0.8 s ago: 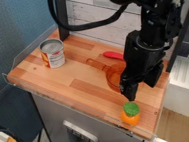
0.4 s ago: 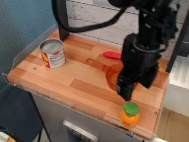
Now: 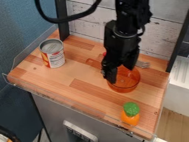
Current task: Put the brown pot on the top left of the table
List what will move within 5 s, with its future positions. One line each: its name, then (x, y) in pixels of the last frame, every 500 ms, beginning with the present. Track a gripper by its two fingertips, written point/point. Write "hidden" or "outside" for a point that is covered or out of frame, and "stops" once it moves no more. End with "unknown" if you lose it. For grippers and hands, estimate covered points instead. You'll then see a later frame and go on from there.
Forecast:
translucent brown pot: (119, 76) (119, 76) (119, 76) (118, 75) (114, 74) (106, 63) (100, 43) (91, 31) (81, 30) (80, 40) (82, 45)
black robot gripper: (113, 83)/(131, 70) (106, 86)/(123, 75) (100, 89)/(115, 79) (106, 89)/(113, 85) (107, 87)/(111, 84) (102, 73)/(106, 71) (98, 51)/(101, 50) (88, 39)/(91, 38) (76, 38)/(79, 36) (74, 47)/(78, 45) (75, 53)/(79, 51)

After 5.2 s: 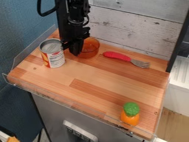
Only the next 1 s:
black robot gripper: (76, 56)/(79, 53) (74, 57)/(84, 51) (74, 52)/(88, 42)

